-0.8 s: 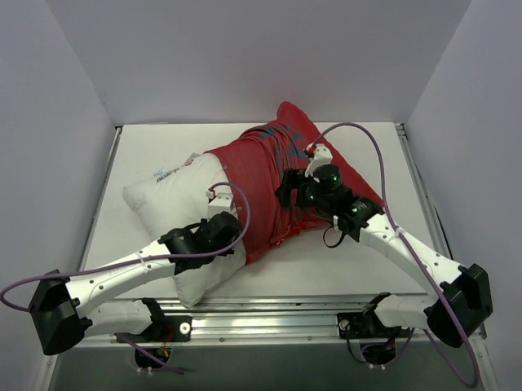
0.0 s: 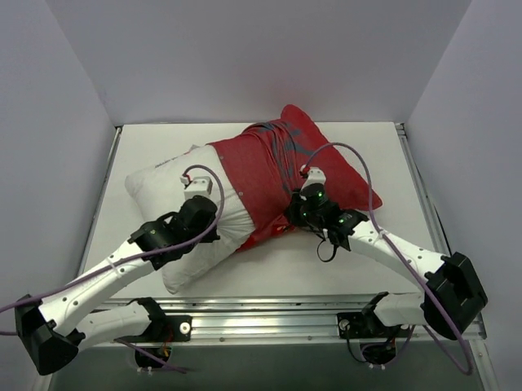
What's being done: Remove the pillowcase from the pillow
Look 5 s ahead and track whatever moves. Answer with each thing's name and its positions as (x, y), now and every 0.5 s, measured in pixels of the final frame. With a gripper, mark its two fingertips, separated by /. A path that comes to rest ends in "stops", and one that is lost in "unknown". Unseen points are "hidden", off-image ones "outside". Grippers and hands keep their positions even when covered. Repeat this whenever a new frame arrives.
white pillow: (219, 203) (225, 198) (221, 216) (221, 224) (220, 238) (221, 248) (221, 249) (222, 250) (222, 248) (224, 241) (213, 226)
red patterned pillowcase: (290, 173) (299, 169) (304, 185) (305, 194) (302, 203) (312, 217) (311, 215) (307, 212) (317, 218) (335, 219) (314, 191)
robot's left gripper: (214, 226)/(214, 226) (184, 210)/(184, 210) (165, 201)/(195, 198) (209, 159)/(235, 159) (205, 184)/(230, 182) (201, 191)/(226, 191) (215, 198)/(235, 198) (226, 200)/(226, 200) (218, 196)/(218, 196) (212, 191)/(212, 191) (189, 167)/(204, 166)
robot's right gripper: (287, 213)/(290, 212) (332, 186)/(334, 188) (321, 153)/(346, 160) (268, 148)/(294, 145) (273, 167)/(289, 164) (280, 177)/(301, 175) (254, 174)/(282, 166) (256, 183)/(269, 178) (293, 166)/(295, 166) (338, 162)/(339, 163) (312, 148)/(330, 151)

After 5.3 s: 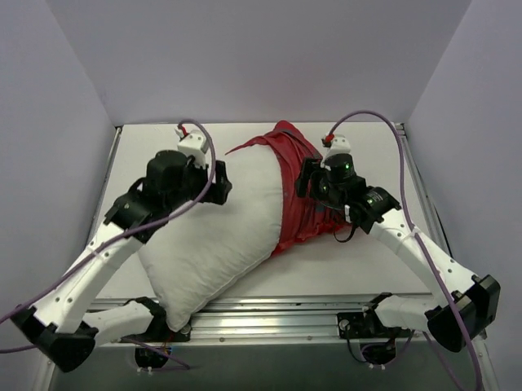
white pillow: (211, 224) (210, 222) (210, 222) (207, 214) (210, 196) (194, 187) (179, 156) (171, 159) (174, 182) (179, 191) (179, 191)
red patterned pillowcase: (309, 187) (310, 187) (313, 187) (308, 187) (311, 174) (331, 172) (353, 138) (368, 138) (357, 167) (343, 182) (343, 182)
robot's left gripper: (202, 178)/(230, 185) (237, 225)/(259, 246) (239, 227)/(252, 236) (239, 224)/(239, 224) (217, 198)/(217, 198) (166, 168)/(166, 168) (153, 129)/(153, 129) (141, 115)/(141, 115) (147, 179)/(175, 175) (119, 187)/(154, 181) (58, 236)/(96, 224)
robot's right gripper: (296, 183)/(316, 183) (296, 199)/(326, 200) (298, 208)/(328, 208) (295, 219)/(321, 219) (328, 200)/(331, 201) (366, 169)/(368, 172) (387, 81)/(390, 83) (407, 71)/(410, 73) (290, 206)/(307, 207) (342, 182)/(380, 187) (437, 205)/(476, 223)

